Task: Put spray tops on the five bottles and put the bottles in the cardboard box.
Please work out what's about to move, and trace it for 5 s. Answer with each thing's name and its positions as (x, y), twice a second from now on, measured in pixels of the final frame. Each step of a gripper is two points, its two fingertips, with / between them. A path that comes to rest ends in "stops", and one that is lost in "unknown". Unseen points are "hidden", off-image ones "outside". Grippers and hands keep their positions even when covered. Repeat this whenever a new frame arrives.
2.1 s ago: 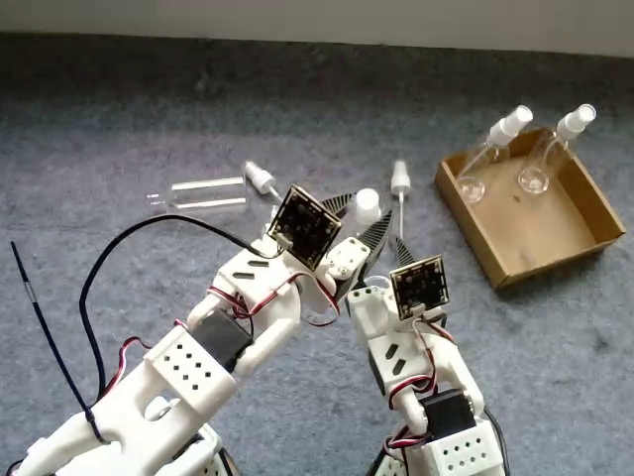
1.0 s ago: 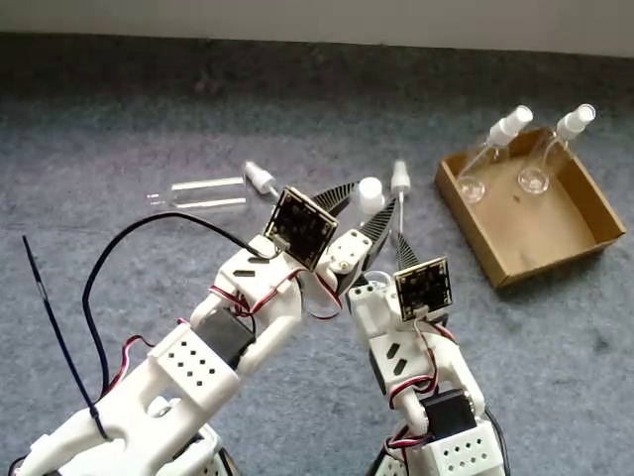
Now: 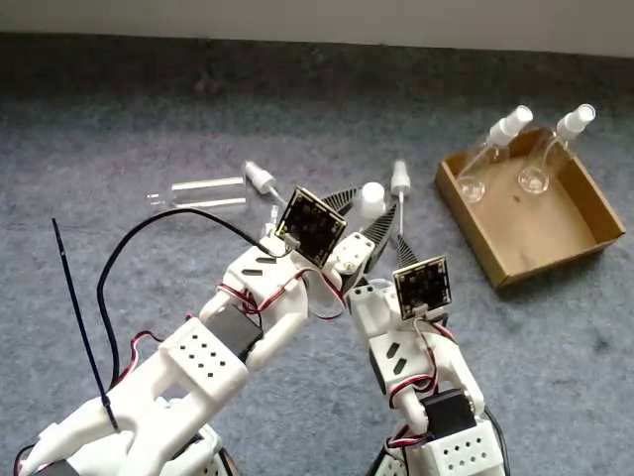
white spray top with tube: (372, 209) (371, 211) (371, 212) (372, 212) (372, 212) (372, 212) (372, 212) (391, 208) (510, 196) (591, 183) (594, 179)
clear plastic bottle: (376, 259) (375, 259) (376, 259) (376, 258) (376, 258) (376, 258) (376, 258) (392, 254) (494, 242) (559, 225) (562, 213)
left gripper: (361, 187)/(396, 205) (355, 192)/(394, 209) (343, 205)/(387, 220) (307, 226)/(349, 239) (245, 229)/(270, 234) (160, 243)/(183, 239) (172, 272)/(189, 270) (181, 294)/(196, 292) stops
right gripper: (348, 244)/(395, 233) (347, 244)/(394, 234) (347, 245)/(394, 234) (348, 244)/(394, 233) (348, 244)/(394, 233) (348, 244)/(394, 233) (348, 244)/(394, 233) (364, 239)/(412, 230) (469, 215)/(527, 225) (540, 189)/(603, 207) (546, 184)/(601, 197)

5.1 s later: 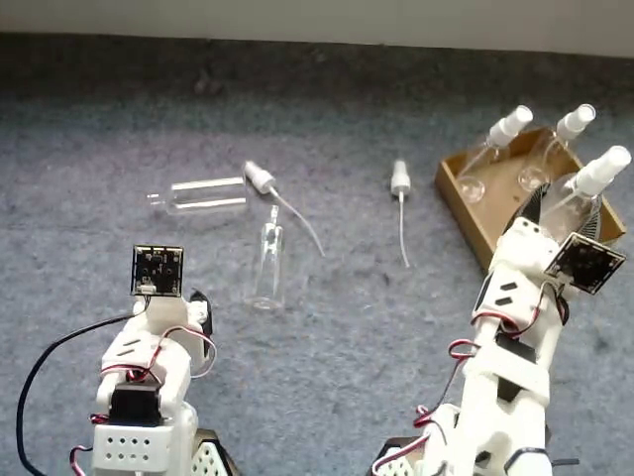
white spray top with tube: (594, 178) (577, 174) (559, 169) (546, 164) (538, 159) (536, 158) (530, 156) (526, 158) (527, 167) (527, 174) (528, 173)
clear plastic bottle: (563, 211) (547, 206) (532, 201) (521, 196) (516, 191) (514, 190) (511, 189) (507, 191) (505, 199) stops
right gripper: (548, 183)/(600, 195) (534, 180)/(581, 193) (520, 177)/(562, 190) (508, 174)/(548, 187) (500, 170)/(540, 185) (497, 170)/(536, 184) (493, 170)/(536, 183) (490, 172)/(538, 185) (488, 178)/(540, 194) (486, 184)/(542, 202) (486, 187)/(541, 206)

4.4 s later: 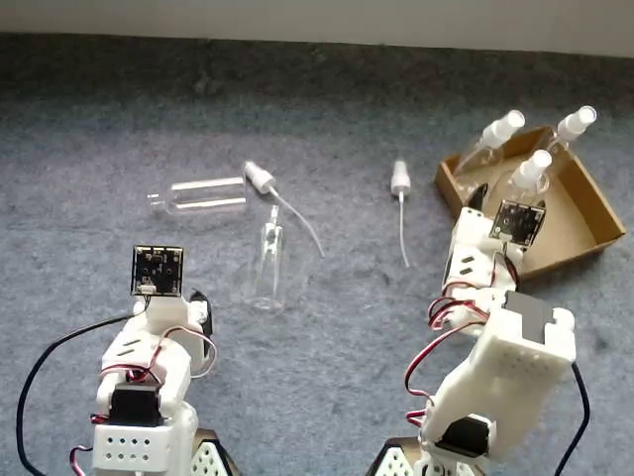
clear plastic bottle: (269, 263) (269, 263) (269, 263) (269, 263) (269, 263) (269, 263) (270, 263) (271, 264) (272, 266) (288, 274) (324, 285)
left gripper: (181, 294)/(196, 292) (181, 294)/(196, 292) (181, 294)/(196, 292) (181, 294)/(196, 292) (181, 294)/(196, 292) (178, 294)/(193, 292) (174, 294)/(188, 292) (170, 294)/(185, 292) stops
right gripper: (486, 183)/(542, 201) (486, 187)/(541, 205) (485, 190)/(541, 209) (475, 213)/(533, 231) (455, 229)/(518, 245) (397, 243)/(462, 249) (336, 256)/(399, 251) (300, 265)/(352, 259) (263, 275)/(305, 266) (271, 291)/(311, 278) (311, 313)/(353, 291)

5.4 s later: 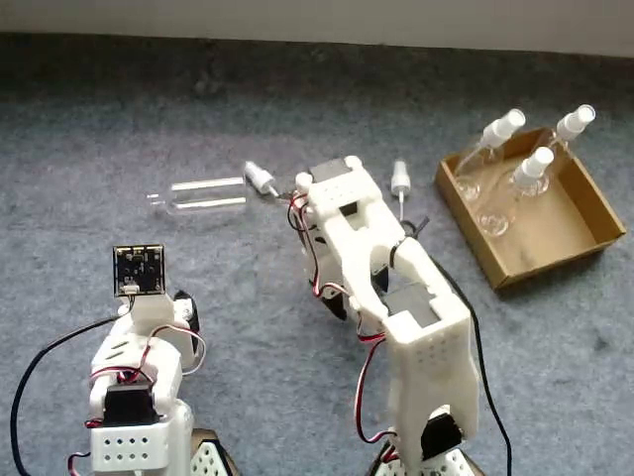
clear plastic bottle: (356, 289) (369, 293) (386, 312) (394, 315) (398, 317) (395, 315) (391, 313) (385, 309) (385, 304) (389, 307) (389, 307)
right gripper: (344, 319)/(386, 294) (353, 317)/(395, 295) (369, 331)/(410, 310) (378, 336)/(419, 315) (381, 335)/(422, 314) (376, 327)/(418, 307) (371, 319)/(413, 300) (364, 316)/(406, 296) (365, 315)/(407, 295) (369, 317)/(410, 296) (369, 319)/(410, 297)

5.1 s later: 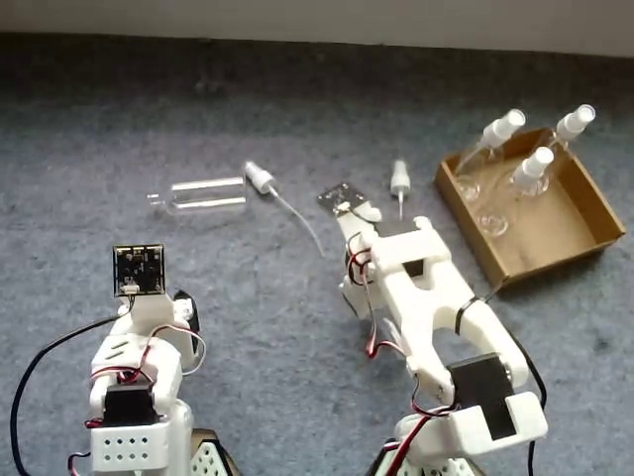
clear plastic bottle: (389, 307) (391, 311) (391, 314) (390, 314) (390, 313) (390, 311) (389, 309) hidden (416, 244) (413, 261) (412, 264)
left gripper: (165, 294)/(180, 292) (165, 294)/(180, 292) (165, 294)/(180, 292) (165, 294)/(180, 292) (165, 294)/(180, 292) (165, 294)/(180, 292) (165, 294)/(180, 292) (165, 294)/(180, 292) (167, 295)/(182, 293) (173, 301)/(187, 300) (177, 300)/(191, 300)
right gripper: (369, 319)/(410, 297) (372, 324)/(413, 302) (372, 329)/(412, 306) (371, 330)/(411, 306) (370, 328)/(411, 305) (370, 323)/(410, 301) (364, 293)/(409, 271) (359, 237)/(412, 219) (382, 240)/(435, 230) (379, 250)/(433, 241) (378, 253)/(431, 249)

